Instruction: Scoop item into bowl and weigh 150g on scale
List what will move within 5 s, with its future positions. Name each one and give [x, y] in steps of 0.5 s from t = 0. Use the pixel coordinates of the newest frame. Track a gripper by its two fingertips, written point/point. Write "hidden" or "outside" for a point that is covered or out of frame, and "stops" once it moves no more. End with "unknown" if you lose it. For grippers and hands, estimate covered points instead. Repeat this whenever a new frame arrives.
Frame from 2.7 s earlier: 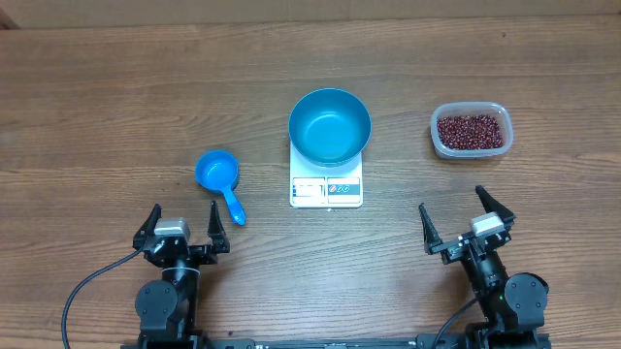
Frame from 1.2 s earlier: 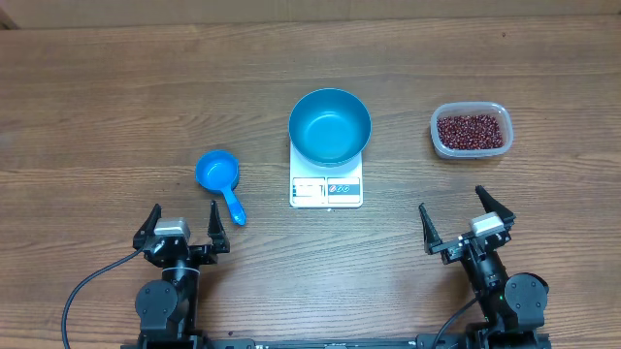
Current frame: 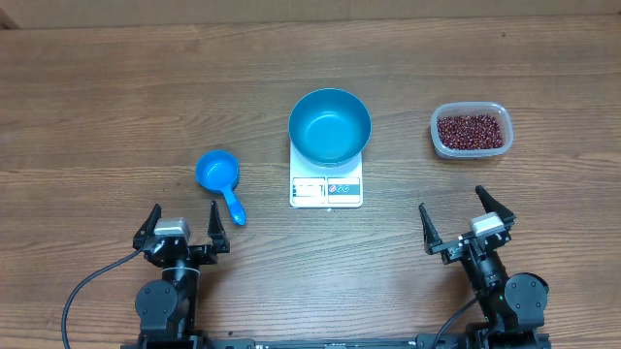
robot's left gripper: [161, 206]/[213, 203] [159, 203]/[212, 201] [183, 202]/[232, 207] [170, 163]/[226, 169] [151, 155]/[209, 149] [172, 157]/[223, 145] [203, 176]/[246, 162] [216, 197]/[253, 178] [217, 208]/[257, 186] [227, 200]/[253, 186] [232, 197]/[249, 188]

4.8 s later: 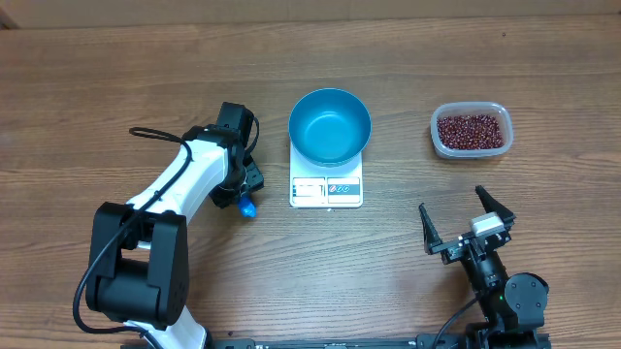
blue measuring scoop: [224, 175] [224, 172] [226, 170] [227, 168] [239, 135] [264, 120] [292, 131] [319, 142] [325, 144] [331, 146] [334, 146]
robot's left gripper: [231, 197]/[250, 188] [232, 195]/[246, 188] [233, 192]/[241, 187] [233, 188]/[237, 186] [241, 151]/[245, 148] [292, 134]/[298, 133] [312, 146]/[317, 144] [333, 154]/[338, 150] [348, 154]/[352, 149] stops
robot's right gripper: [423, 206]/[475, 187] [423, 206]/[475, 187] [423, 206]/[475, 187] [423, 206]/[475, 187] [423, 206]/[475, 187] [422, 206]/[474, 187] [403, 223]/[428, 206] [416, 213]/[418, 212] [413, 208]/[421, 206] [375, 174]/[396, 176] [363, 165]/[381, 165]

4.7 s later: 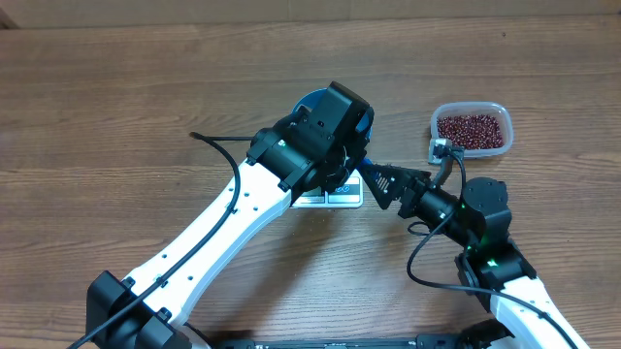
blue measuring scoop: [334, 146] [334, 146] [334, 146] [334, 146] [334, 146] [343, 136] [386, 104] [440, 93] [467, 128] [477, 142] [477, 142]
robot's left gripper: [352, 156]/[356, 151] [353, 157]/[356, 152] [354, 157]/[357, 152] [355, 158]/[358, 153] [348, 170]/[366, 141] [352, 159]/[398, 137] [282, 127]/[343, 126] [269, 128]/[330, 126] [297, 154]/[298, 154] [323, 184]/[323, 184] [328, 185]/[328, 185]
robot's right gripper: [362, 168]/[384, 168] [366, 163]/[378, 163] [360, 165]/[371, 164] [359, 161]/[366, 161] [359, 163]/[359, 163] [370, 162]/[370, 163] [407, 111]/[407, 111] [474, 136]/[474, 136] [487, 159]/[487, 159] stops

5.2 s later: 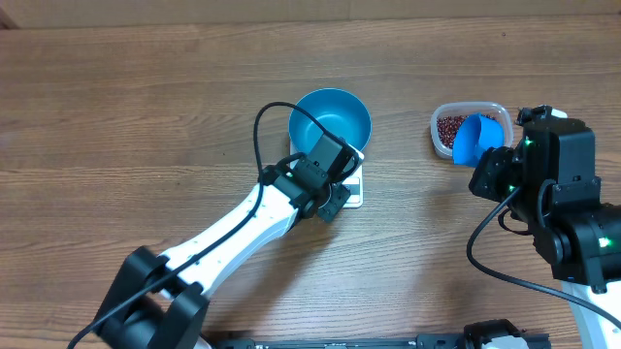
robot's left gripper: [329, 190]/[329, 190] [331, 187]/[331, 187] [333, 186]/[333, 186] [333, 185]/[333, 185] [333, 188]/[333, 188] [333, 188]/[334, 188] [333, 187]/[333, 187] [333, 186]/[333, 186] [333, 186]/[333, 186] [330, 189]/[330, 189] [309, 175]/[309, 175]

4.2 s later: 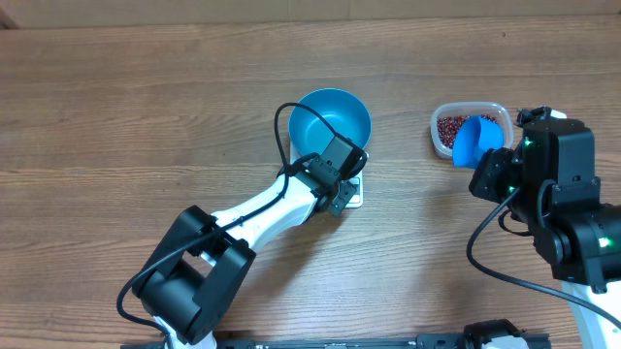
blue measuring scoop: [477, 144] [477, 145] [477, 146] [477, 150] [477, 150] [478, 143] [478, 133] [478, 120] [462, 124] [445, 127] [463, 125]
robot's left gripper: [333, 186]/[333, 186] [340, 166]/[341, 166] [295, 187]/[295, 187] [282, 182]/[295, 185] [267, 179]/[319, 195] [267, 179]/[319, 195] [267, 179]/[319, 195] [268, 179]/[319, 195] [269, 178]/[321, 193] [313, 165]/[314, 165] [335, 185]/[335, 185]
robot's right gripper: [487, 161]/[487, 162] [487, 162]/[487, 162] [487, 163]/[487, 163] [487, 166]/[487, 166] [487, 165]/[487, 165] [487, 161]/[487, 161] [487, 153]/[487, 153] [486, 142]/[486, 142] [464, 141]/[464, 141] [459, 141]/[459, 141] [475, 140]/[476, 140]

